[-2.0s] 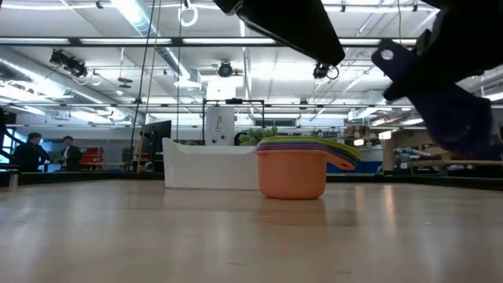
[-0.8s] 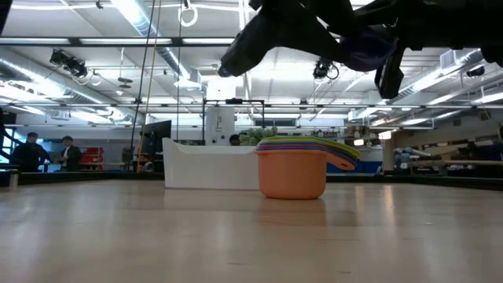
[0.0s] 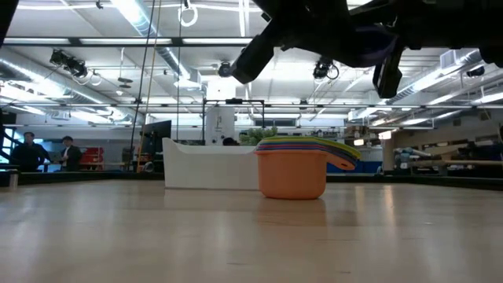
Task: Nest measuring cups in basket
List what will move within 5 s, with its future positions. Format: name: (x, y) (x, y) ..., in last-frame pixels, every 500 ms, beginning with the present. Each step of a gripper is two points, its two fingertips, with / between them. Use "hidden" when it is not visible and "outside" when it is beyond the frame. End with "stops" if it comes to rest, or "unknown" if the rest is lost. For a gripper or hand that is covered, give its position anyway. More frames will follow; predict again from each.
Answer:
small purple measuring cup: (368, 44) (367, 43) (364, 47) (358, 52) (357, 54) (339, 58) (319, 51) (336, 33) (344, 33) (351, 32) (354, 34)
robot's left gripper: (360, 59)/(357, 63) (362, 59)/(361, 61) (361, 60)/(360, 61) (346, 67)/(345, 68) (339, 92)/(338, 93) (314, 47)/(313, 48) (288, 61)/(287, 61) (314, 29)/(313, 29) (321, 39)/(319, 40) (331, 24)/(330, 24) (339, 30)/(338, 31)
robot's right gripper: (327, 23)/(327, 24) (328, 18)/(327, 29) (329, 12)/(326, 41) (346, 15)/(339, 51) (405, 20)/(384, 55) (405, 33)/(383, 37) (400, 57)/(370, 65) (376, 77)/(354, 72) (379, 90)/(362, 82) (360, 82)/(353, 69) (350, 69)/(349, 66)

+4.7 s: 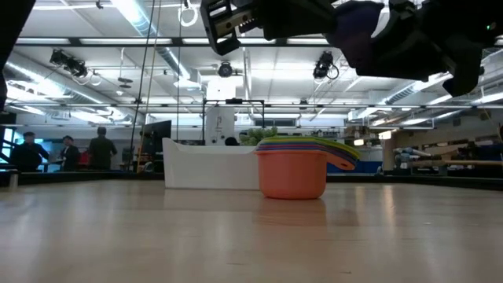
small purple measuring cup: (354, 32) (354, 34) (351, 39) (338, 56) (332, 72) (318, 97) (303, 122) (300, 139) (301, 143) stops
robot's left gripper: (337, 24)/(336, 25) (340, 33)/(339, 33) (347, 44)/(339, 48) (330, 68)/(326, 76) (322, 60)/(328, 62) (292, 47)/(298, 45) (288, 68)/(294, 68) (287, 71)/(292, 71) (288, 72)/(292, 72) (290, 71)/(294, 71) (288, 67)/(290, 67)
robot's right gripper: (356, 73)/(350, 62) (350, 68)/(350, 68) (350, 68)/(350, 67) (357, 78)/(357, 77) (360, 91)/(360, 90) (345, 107)/(345, 106) (338, 122)/(338, 122) (340, 139)/(338, 128) (353, 153)/(349, 137) (359, 152)/(354, 137) (383, 142)/(377, 130)

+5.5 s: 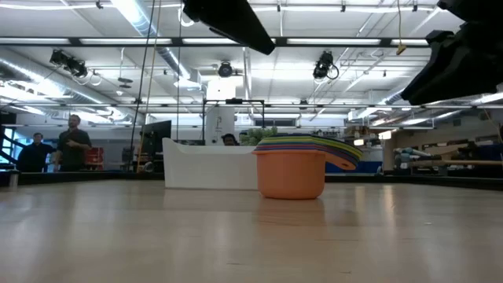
small purple measuring cup: (300, 145) (300, 145) (300, 145) (300, 145) (300, 145) (299, 144) (289, 141) (278, 136) (268, 137) (264, 138) (263, 131)
stack of colorful nested measuring cups: (297, 166) (297, 166) (297, 166) (297, 166) (297, 166) (296, 165) (288, 162) (278, 156) (270, 156) (266, 157) (265, 151)
robot's left gripper: (272, 51)/(273, 49) (256, 52)/(257, 50) (222, 95)/(221, 94) (209, 111)/(210, 106) (197, 129)/(197, 126) (198, 129)/(198, 127) (198, 130)/(197, 127) (198, 127)/(198, 122) (203, 166)/(203, 158) (228, 187)/(233, 181) (247, 183)/(252, 175)
robot's right gripper: (409, 104)/(403, 98) (387, 110)/(373, 110) (359, 119)/(340, 122) (343, 125)/(321, 125) (341, 155)/(314, 151) (342, 173)/(320, 170) (335, 169)/(323, 168) (325, 151)/(316, 151) (312, 158)/(304, 158) (307, 156)/(299, 156) (307, 156)/(299, 156)

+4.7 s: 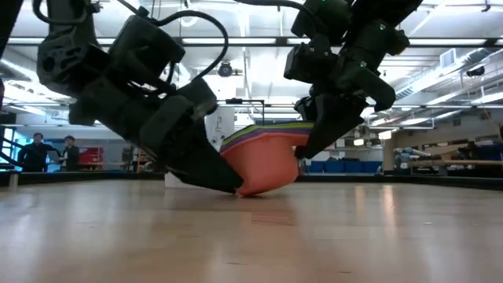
small purple measuring cup: (263, 137) (263, 127) (259, 117) (249, 105) (239, 96) (234, 95) (232, 98) (231, 113) (228, 124) (228, 131) (230, 137)
stack of colorful nested measuring cups: (265, 156) (264, 147) (260, 136) (250, 123) (239, 111) (234, 109) (234, 111) (231, 125) (231, 137) (235, 144) (241, 147)
robot's left gripper: (238, 192)/(243, 185) (250, 181)/(253, 173) (243, 160)/(244, 152) (235, 144)/(234, 136) (224, 127)/(223, 119) (220, 126)/(221, 120) (218, 130)/(220, 129) (213, 136)/(215, 133) (209, 154)/(212, 153) stops
robot's right gripper: (307, 155)/(299, 156) (299, 151)/(292, 151) (290, 147)/(284, 145) (278, 134)/(273, 132) (262, 121)/(259, 119) (256, 119)/(254, 118) (251, 114)/(250, 114) (249, 126)/(247, 127) (246, 146)/(245, 145) (252, 150)/(252, 149) (258, 152)/(258, 151)

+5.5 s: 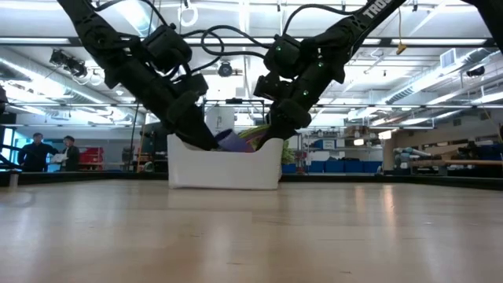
small purple measuring cup: (233, 142) (226, 142) (226, 146) (229, 146) (224, 150) stops
stack of colorful nested measuring cups: (246, 151) (251, 156) (243, 162) (241, 165) stops
white plastic basket: (225, 165) (239, 166) stops
robot's left gripper: (211, 151)/(217, 148) (215, 146)/(222, 143) (220, 149)/(228, 146) (228, 145)/(237, 143) (228, 143)/(238, 141) (210, 137)/(215, 135) (206, 141)/(206, 146) (211, 124)/(212, 117) (200, 147)/(212, 131) (199, 143)/(212, 131) (206, 155)/(219, 145)
robot's right gripper: (260, 153)/(258, 152) (264, 157)/(262, 156) (264, 155)/(260, 155) (267, 150)/(263, 150) (267, 132)/(263, 134) (272, 132)/(267, 134) (271, 127)/(264, 131) (278, 124)/(271, 128) (288, 123)/(278, 128) stops

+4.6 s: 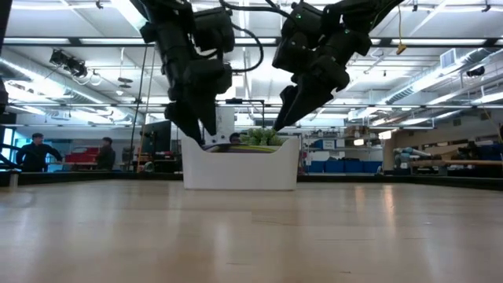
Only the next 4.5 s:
small purple measuring cup: (223, 151) (228, 151) (234, 151) stops
robot's left gripper: (201, 145)/(214, 134) (210, 154)/(223, 142) (233, 146)/(247, 129) (255, 122)/(260, 115) (255, 125)/(259, 126) (248, 106)/(252, 105) (232, 112)/(233, 116) (193, 97)/(195, 95) (167, 74)/(168, 67) (154, 75)/(155, 65)
robot's right gripper: (286, 122)/(276, 128) (286, 121)/(276, 127) (292, 100)/(283, 107) (313, 81)/(304, 91) (302, 103)/(294, 108) (277, 131)/(272, 129) (275, 127)/(268, 124) (274, 121)/(267, 118) (265, 140)/(261, 138) (267, 150)/(264, 148)

